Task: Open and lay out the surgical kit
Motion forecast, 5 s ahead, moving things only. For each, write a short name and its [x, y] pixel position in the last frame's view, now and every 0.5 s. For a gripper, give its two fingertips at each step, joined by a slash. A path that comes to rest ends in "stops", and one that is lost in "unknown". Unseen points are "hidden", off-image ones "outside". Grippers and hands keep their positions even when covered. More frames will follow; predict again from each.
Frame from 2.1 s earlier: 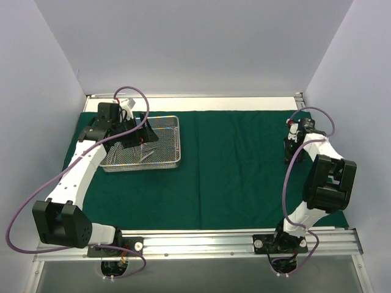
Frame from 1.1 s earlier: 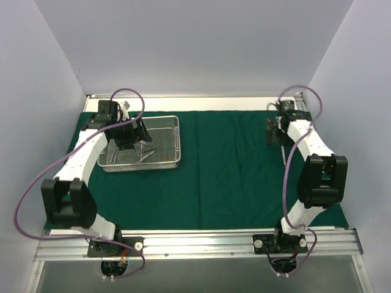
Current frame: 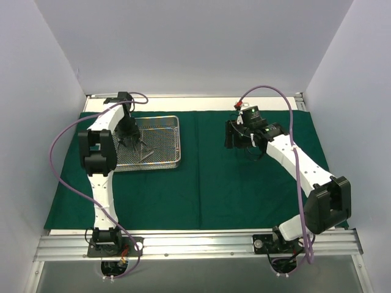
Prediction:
straight steel tweezers: [134, 147] [132, 148] [138, 141] [177, 140] [188, 141] [191, 143] [193, 134] [196, 126] [197, 122] [191, 143] [191, 164]
left gripper: [123, 145]/[137, 143] [129, 145]/[132, 145] [136, 136]/[138, 135] [176, 139]/[179, 138] [187, 138]/[189, 136] [190, 139]/[193, 137] [192, 139]/[194, 137] [193, 139]/[195, 137] [194, 140]/[196, 138] [186, 163]/[188, 161] [186, 187]/[188, 185]
right gripper: [226, 148]/[236, 148] [228, 147]/[238, 147] [217, 139]/[227, 138] [195, 134]/[201, 134] [192, 129]/[196, 131] [191, 125]/[194, 127] [195, 118]/[197, 120] [198, 112]/[201, 114] [201, 109]/[204, 112] [206, 144]/[222, 160] [209, 151]/[217, 183]

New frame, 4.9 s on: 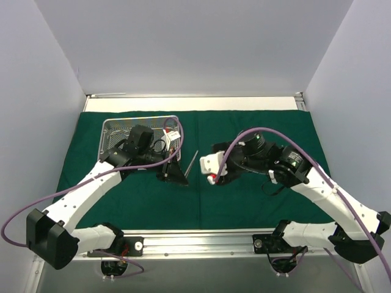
straight steel tweezers: [191, 164] hidden hidden hidden hidden hidden hidden hidden hidden hidden [272, 153]
left gripper: [186, 186]/[188, 183] [186, 197]/[188, 195] [186, 208]/[188, 205] [186, 211]/[189, 208] [185, 211]/[192, 202] [152, 166]/[169, 161] [141, 157]/[160, 153] [144, 153]/[162, 148] [145, 151]/[162, 146] [144, 149]/[161, 144] [134, 137]/[152, 132]
right gripper: [211, 149]/[218, 182] [200, 165]/[207, 190] [191, 179]/[198, 196] [193, 187]/[196, 193] [197, 188]/[199, 191] [239, 148]/[242, 150] [271, 152]/[274, 152] [272, 158]/[275, 158] [272, 161]/[275, 162] [266, 159]/[274, 160] [240, 139]/[249, 139]

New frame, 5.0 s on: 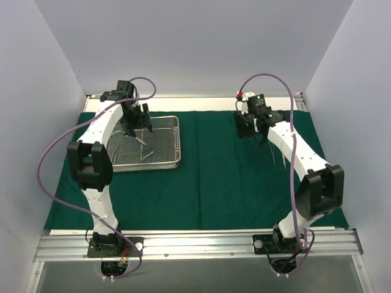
curved-tip steel tweezers: [139, 139] [139, 139] [139, 139] hidden hidden hidden hidden hidden hidden [193, 162] [203, 172]
left gripper: [133, 137]/[152, 131] [130, 139]/[147, 134] [133, 143]/[149, 141] [137, 145]/[149, 143] [142, 149]/[149, 146] [143, 151]/[149, 149] [140, 150]/[143, 149] [143, 147]/[145, 146] [165, 145]/[167, 143] [191, 164]/[194, 162] [201, 175]/[203, 172]
right gripper: [238, 137]/[247, 137] [241, 148]/[250, 148] [242, 149]/[251, 149] [240, 149]/[248, 152] [237, 147]/[244, 155] [236, 147]/[243, 156] [235, 147]/[243, 156] [233, 145]/[241, 155] [228, 143]/[235, 158] [219, 148]/[225, 170] [209, 156]/[218, 172]

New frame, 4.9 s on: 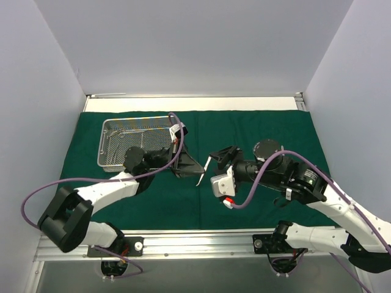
curved-tip steel tweezers: [204, 171] [199, 176] [199, 177] [199, 178] [198, 179] [198, 179] hidden hidden hidden hidden hidden
left gripper: [202, 173]/[205, 171] [197, 179]/[199, 177] [197, 180]/[199, 178] [197, 181]/[200, 178] [194, 184]/[194, 173] [181, 180]/[182, 164] [146, 161]/[160, 150] [122, 153]/[143, 144] [120, 148]/[142, 141] [120, 146]/[142, 138] [119, 145]/[141, 137]
right gripper: [210, 155]/[219, 171] [209, 158]/[217, 174] [201, 165]/[209, 183] [199, 165]/[206, 184] [199, 168]/[204, 178] [209, 166]/[212, 170] [241, 154]/[243, 156] [266, 151]/[268, 152] [266, 156]/[268, 156] [265, 159]/[268, 159] [264, 160]/[268, 160]

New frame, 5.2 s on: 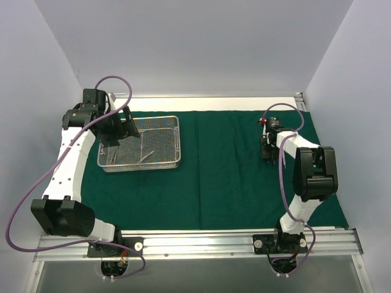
slim steel tweezers: [147, 156] [147, 156] [147, 156] [147, 156] [147, 156] [145, 156] [142, 155] [151, 156] [170, 162] [182, 193] [184, 212]
left gripper: [119, 145]/[140, 137] [121, 148]/[140, 139] [126, 150]/[144, 142] [132, 153]/[147, 148] [134, 158]/[145, 157] [136, 162]/[143, 161] [137, 161]/[139, 161] [148, 164]/[150, 163] [170, 175]/[173, 173] [180, 207]/[182, 205] [179, 226]/[182, 224]
right gripper: [264, 160]/[268, 161] [259, 155]/[267, 156] [255, 146]/[265, 146] [248, 142]/[258, 142] [250, 143]/[260, 143] [252, 143]/[262, 143] [253, 142]/[263, 142] [238, 143]/[249, 147] [208, 148]/[222, 158] [196, 177]/[207, 190] [189, 200]/[196, 217]

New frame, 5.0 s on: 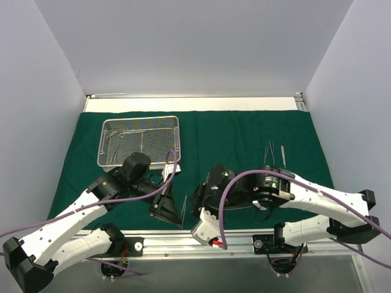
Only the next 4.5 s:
slim steel tweezers: [184, 211] [181, 228] hidden hidden hidden hidden hidden hidden hidden hidden
left gripper: [180, 225]/[182, 223] [175, 241]/[178, 239] [174, 244]/[177, 241] [171, 244]/[181, 239] [149, 193]/[167, 188] [140, 164]/[162, 159] [143, 161]/[164, 156] [145, 159]/[166, 153] stops
right gripper: [190, 199]/[197, 216] [182, 210]/[188, 229] [178, 215]/[184, 231] [181, 223]/[183, 227] [220, 174]/[223, 177] [250, 155]/[253, 156] [256, 155]/[258, 156] [259, 157]/[261, 157] [258, 159]/[261, 159] [255, 161]/[263, 162]

